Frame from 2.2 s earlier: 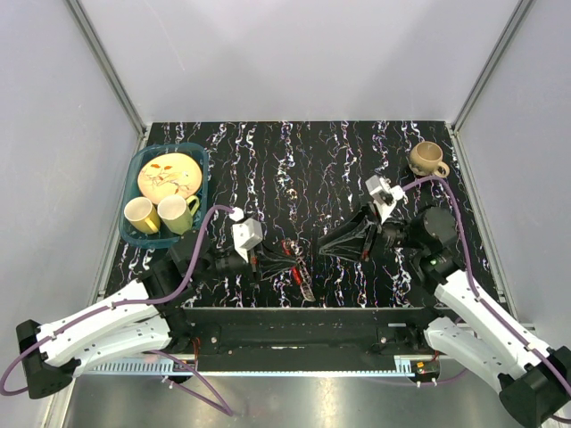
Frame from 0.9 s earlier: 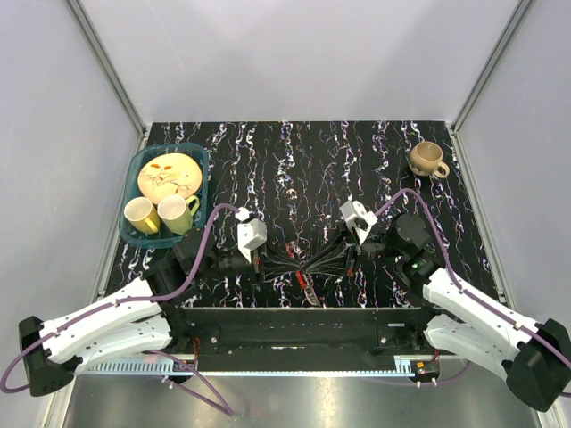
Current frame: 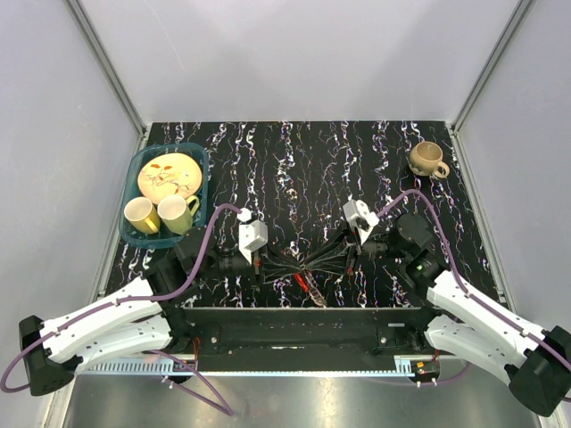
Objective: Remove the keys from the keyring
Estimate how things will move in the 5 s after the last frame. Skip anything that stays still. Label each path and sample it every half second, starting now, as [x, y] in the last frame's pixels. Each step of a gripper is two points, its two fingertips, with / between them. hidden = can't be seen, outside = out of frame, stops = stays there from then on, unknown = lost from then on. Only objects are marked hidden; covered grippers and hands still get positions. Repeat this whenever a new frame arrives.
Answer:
red-handled metal keyring holder: [306, 278] [304, 277] [303, 278] [303, 274] [306, 266] [310, 261] [309, 256] [302, 261] [293, 267] stops
small silver key: [306, 267] [305, 266] [305, 268] [309, 266] [318, 258] [324, 254] [317, 254] [311, 259] [307, 260] [305, 261] [300, 257]
robot's left gripper: [302, 270]/[302, 270] [301, 269]/[301, 269] [300, 267]/[300, 267] [290, 255]/[294, 267] [285, 259]/[289, 273] [289, 248]/[292, 261] [298, 245]/[299, 254] [300, 250]/[301, 258] [300, 250]/[300, 252] [299, 250]/[299, 250] [296, 251]/[296, 251]
robot's right gripper: [306, 264]/[305, 261] [303, 264]/[303, 263] [302, 266]/[302, 266] [304, 256]/[304, 256] [314, 243]/[314, 243] [318, 240]/[318, 240] [309, 246]/[309, 246] [305, 249]/[305, 249] [301, 252]/[301, 252] [300, 251]/[300, 251] [296, 250]/[297, 247]

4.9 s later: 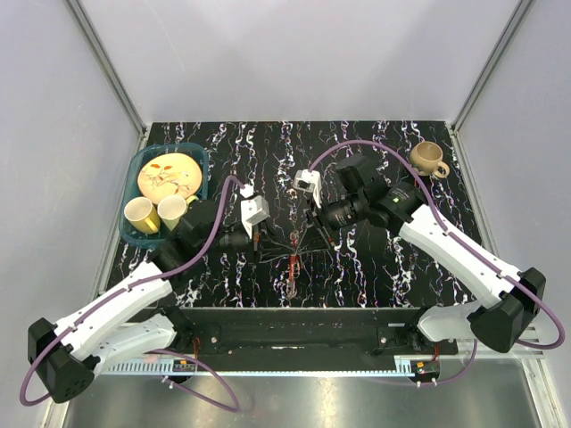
red-handled metal keyring holder: [294, 264] [291, 260] [288, 255] [285, 250] [286, 246] [286, 244] [285, 241] [285, 244] [286, 251] stops
small silver key: [300, 258] [297, 251] [295, 245] [294, 240] stops
robot's left gripper: [296, 251]/[296, 251] [292, 248]/[292, 248] [290, 245]/[290, 245] [285, 233]/[285, 233] [285, 226]/[285, 226] [284, 224]/[284, 224] [283, 224]/[283, 224] [284, 228]/[284, 228] [285, 234]/[285, 234] stops
robot's right gripper: [297, 250]/[298, 247] [295, 248]/[296, 245] [296, 245]/[296, 245] [293, 240]/[293, 240] [294, 233]/[294, 233] [292, 233]/[292, 233] [292, 231]/[292, 231] [289, 234]/[292, 226] [293, 233]/[293, 225] [291, 237]/[290, 231] [289, 238]/[288, 233]

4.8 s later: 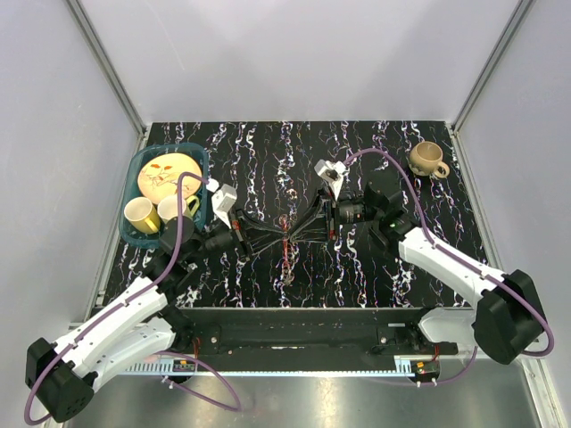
red-handled metal keyring holder: [286, 250] [287, 250] [290, 248] [292, 252] [297, 252] [295, 251] [290, 253] [285, 258] [285, 259] [283, 243] [278, 239]
small silver key: [292, 236] [292, 235] [297, 235] [303, 236] [306, 237] [301, 239] [298, 241] [295, 243] [294, 242] [289, 234] [284, 230]
robot's left gripper: [285, 233]/[285, 233] [285, 232]/[285, 232] [285, 225]/[291, 235] [274, 216]/[282, 230] [277, 227]/[282, 246] [284, 232]/[286, 247] [291, 235]/[292, 248] [291, 242]/[291, 243] [289, 239]/[289, 239] [282, 228]/[282, 228] [273, 219]/[273, 219]
robot's right gripper: [290, 238]/[289, 233] [288, 236]/[288, 236] [294, 233]/[294, 233] [302, 237]/[302, 237] [304, 236]/[304, 236] [298, 235]/[298, 235] [292, 239]/[292, 239] [291, 241]/[291, 241] [289, 244]/[289, 239] [293, 242]/[300, 226] [289, 226]/[298, 212]

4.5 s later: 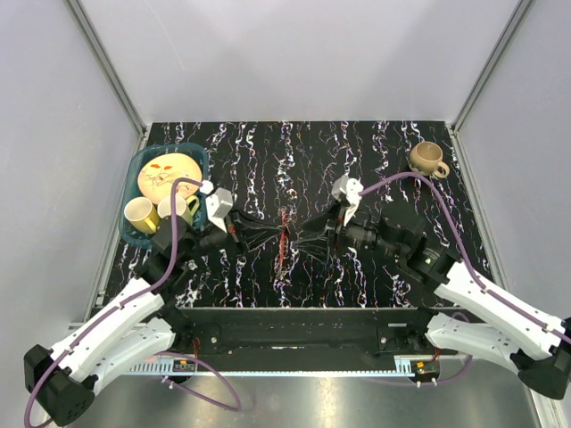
red-handled metal keyring holder: [283, 243] [278, 239] [273, 236] [270, 234] [272, 234] [269, 230] [269, 233] [269, 230] [271, 236] [270, 242] [269, 243]
small silver key: [289, 234] [284, 230] [279, 227] [276, 224] [278, 221] [277, 219] [278, 220] [278, 222] [280, 226] [280, 234] [278, 236]
robot's left gripper: [282, 229]/[282, 229] [273, 220]/[273, 220] [265, 218]/[265, 218] [270, 218]/[270, 218] [272, 218]/[272, 218] [272, 215]/[272, 215] [272, 212]/[272, 212] [272, 209]/[272, 209] [272, 216]/[272, 216] [274, 229]/[274, 229] [274, 229]/[274, 229]
robot's right gripper: [293, 242]/[300, 226] [290, 226]/[298, 211] [280, 232]/[286, 215] [279, 224]/[284, 208] [275, 221]/[281, 208] [278, 214]/[278, 214] [279, 218]/[279, 218] [277, 218]/[277, 218] [290, 228]/[294, 218] [280, 234]/[283, 222] [277, 242]/[278, 228]

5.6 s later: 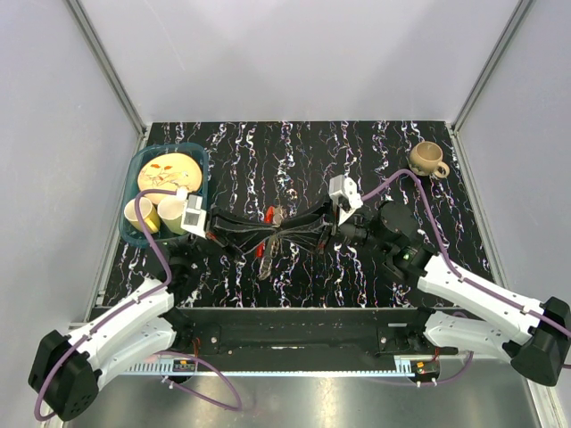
red-handled metal keyring holder: [269, 242] [269, 238] [281, 250] [281, 260] [282, 269] [284, 269] [280, 270] stops
small silver key: [280, 232] [278, 227] [281, 240] [286, 247] [290, 254] [290, 255] [286, 254] stops
robot's left gripper: [277, 229]/[277, 229] [276, 224]/[276, 224] [273, 235]/[273, 235] [270, 231]/[273, 244] [274, 245]/[275, 259] [274, 251]/[275, 261] [276, 249]/[276, 260] [278, 246]/[279, 258] [278, 250]/[278, 261] [279, 254]/[279, 259] [280, 253]/[280, 253]
robot's right gripper: [277, 232]/[278, 225] [276, 226]/[276, 226] [279, 239]/[279, 239] [282, 247]/[282, 247] [287, 250]/[287, 250] [285, 253]/[285, 253] stops

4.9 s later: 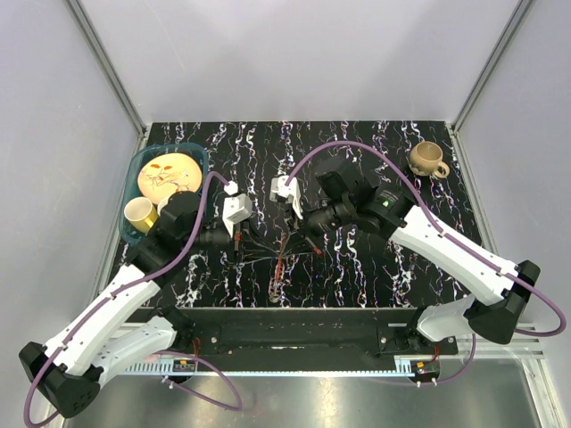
red-handled metal keyring holder: [279, 268] [276, 257] [274, 246] [271, 236] [270, 242] [268, 242] [267, 243] [266, 238] [263, 237] [260, 230] [258, 224]
small silver key: [285, 255] [281, 246] [277, 237] [274, 228] [274, 229] [275, 228] [273, 229] [271, 227] [270, 227] [267, 223] [283, 218]
robot's left gripper: [280, 254]/[280, 254] [284, 247]/[284, 247] [274, 234]/[274, 234] [265, 223]/[265, 223] [264, 225]/[264, 225] [267, 225]/[267, 225] [268, 225]/[268, 225] [265, 221]/[265, 221] [263, 219]/[263, 219] [258, 209]/[258, 209] [256, 202]/[256, 202]
robot's right gripper: [281, 254]/[281, 254] [282, 239]/[286, 227] [288, 234]/[295, 223] [287, 227]/[294, 213] [277, 228]/[281, 217] [276, 228]/[279, 216] [272, 226]/[272, 224] [269, 225]/[269, 223] [269, 227]/[269, 227] [265, 222]/[265, 222] [286, 216]/[286, 216]

